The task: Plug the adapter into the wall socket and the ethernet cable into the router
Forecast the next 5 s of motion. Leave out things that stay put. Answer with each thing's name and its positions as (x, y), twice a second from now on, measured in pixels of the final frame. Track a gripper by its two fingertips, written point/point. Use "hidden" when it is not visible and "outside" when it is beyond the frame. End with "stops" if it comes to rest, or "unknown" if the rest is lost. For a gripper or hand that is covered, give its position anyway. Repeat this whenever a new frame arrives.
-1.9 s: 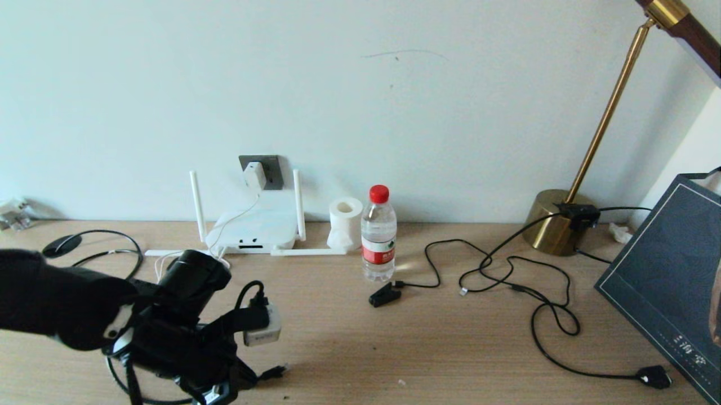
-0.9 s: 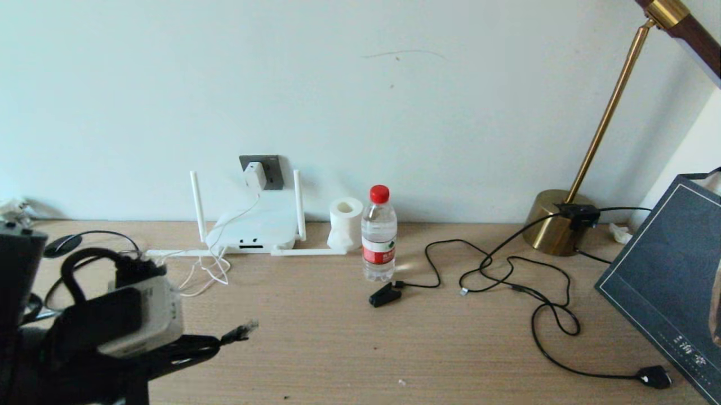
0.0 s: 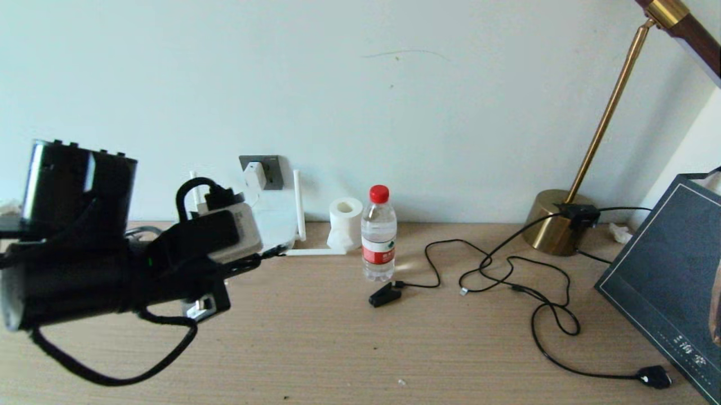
black ethernet cable plug: (274, 252) (306, 257) (333, 262) (354, 259) (377, 243) (404, 241) (423, 246) (428, 240) stops
robot's left gripper: (250, 253)/(250, 256) (295, 257)/(295, 259) (308, 260)/(308, 262) (325, 257)/(326, 259) (346, 242)/(346, 244) (375, 238)/(375, 241) (388, 245)/(389, 247) (392, 243)/(393, 245) stops
robot's right gripper: outside outside outside (601, 268)/(601, 268) (484, 240)/(498, 246) (446, 227)/(465, 231) (431, 225)/(453, 229) (423, 234)/(447, 237) (418, 233)/(442, 236) (413, 237)/(438, 239) (421, 238)/(432, 239)

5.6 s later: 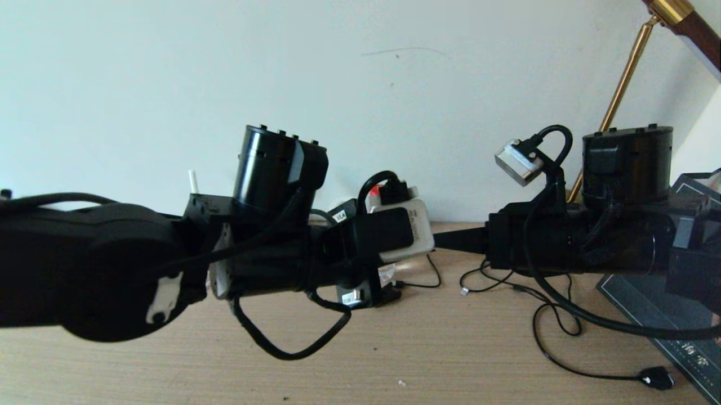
black ethernet cable plug: (429, 242) (427, 239) (424, 237) (409, 243) (392, 250) (376, 250) (366, 239) (386, 209) (402, 187) (409, 173) (406, 176)
robot's left gripper: (399, 245)/(400, 247) (398, 230)/(408, 272) (340, 207)/(363, 268) (280, 160)/(331, 189) (264, 156)/(320, 172) (261, 141)/(322, 172) (290, 126)/(347, 178) (301, 119)/(355, 180) (312, 122)/(358, 200) (342, 137)/(374, 215) (363, 116)/(393, 195)
robot's right gripper: (426, 236)/(428, 236) (423, 239)/(426, 240) (430, 234)/(433, 237) (408, 224)/(410, 229) (397, 244)/(400, 249) (375, 247)/(379, 251) (367, 230)/(371, 235) (392, 194)/(394, 201) (407, 174)/(409, 182) (408, 162)/(410, 170) (406, 165)/(407, 174)

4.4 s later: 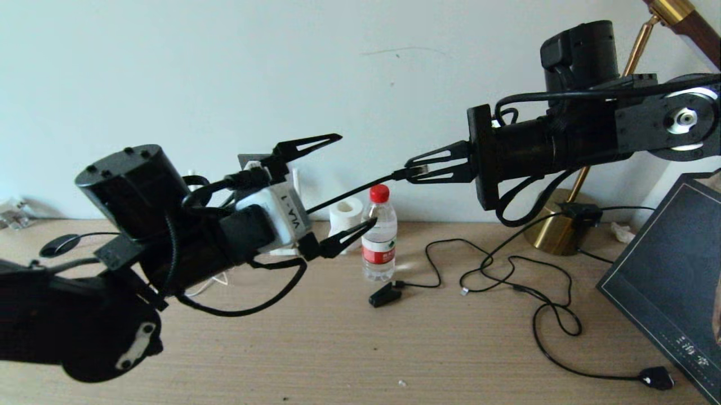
black ethernet cable plug: (409, 172) (407, 175) (405, 178) (411, 177) (412, 177) (414, 174) (412, 175) (410, 176) (370, 179) (329, 180) (293, 186)
robot's left gripper: (338, 138)/(371, 216) (357, 121)/(387, 200) (385, 118)/(413, 202) (388, 131)/(413, 214) (387, 131)/(412, 214) (392, 146)/(409, 204) (405, 174)/(407, 179) (406, 175)/(407, 180) (396, 167)/(398, 172) (314, 185)/(317, 187) (280, 194)/(282, 194)
robot's right gripper: (409, 161)/(411, 170) (406, 165)/(408, 173) (403, 169)/(404, 178) (412, 165)/(414, 174) (414, 165)/(415, 174) (414, 164)/(415, 173) (413, 165)/(414, 174) (413, 166)/(414, 175) (414, 144)/(422, 197) (456, 130)/(465, 207) (496, 191)/(522, 249)

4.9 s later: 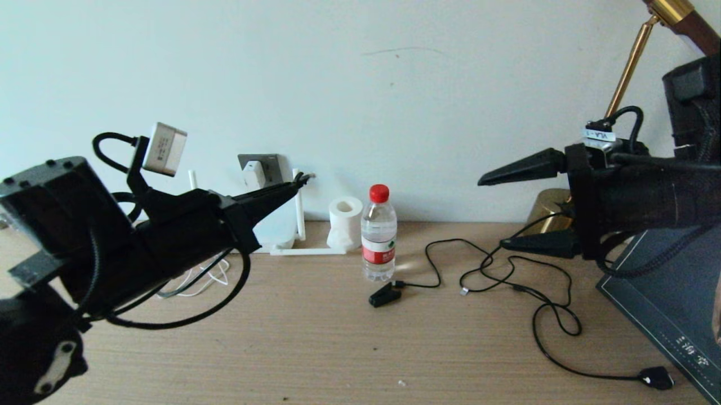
black ethernet cable plug: (302, 180) (267, 203) (253, 225) (245, 247) (246, 263) (239, 269) (233, 267) (236, 269) (238, 271) (242, 268) (247, 262)
robot's left gripper: (288, 186)/(290, 187) (251, 210)/(253, 209) (229, 213)/(232, 212) (229, 251)/(233, 251) (232, 262)/(236, 262) (223, 271)/(226, 270) (223, 269)/(226, 268) (227, 274)/(231, 274) (228, 274)/(231, 274) (234, 271)/(237, 270) (239, 266)/(242, 265)
robot's right gripper: (484, 176)/(505, 240) (573, 205)/(593, 258) outside outside outside outside outside outside outside outside outside

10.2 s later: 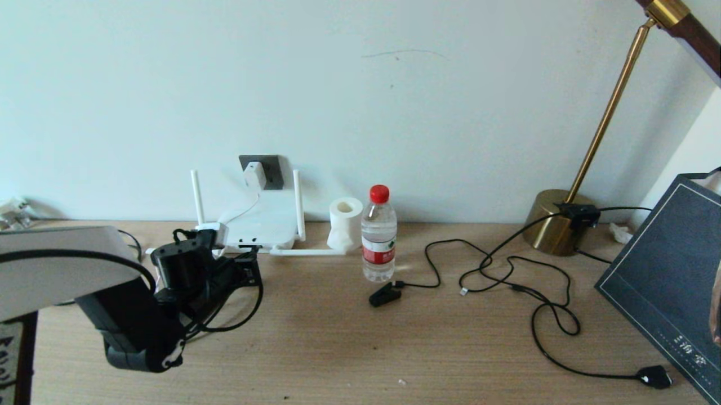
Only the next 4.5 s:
black ethernet cable plug: (255, 251) (256, 251) (256, 251) (256, 251) (256, 252) (256, 255) (253, 254) (249, 251) (244, 251) (240, 251)
robot's left gripper: (248, 253)/(251, 253) (249, 253)/(251, 253) (250, 253)/(252, 253) (250, 254)/(253, 254) (251, 255)/(253, 255) (250, 259)/(253, 259) (247, 258)/(249, 258) (243, 256)/(246, 256) (239, 256)/(242, 256) (233, 257)/(236, 257)

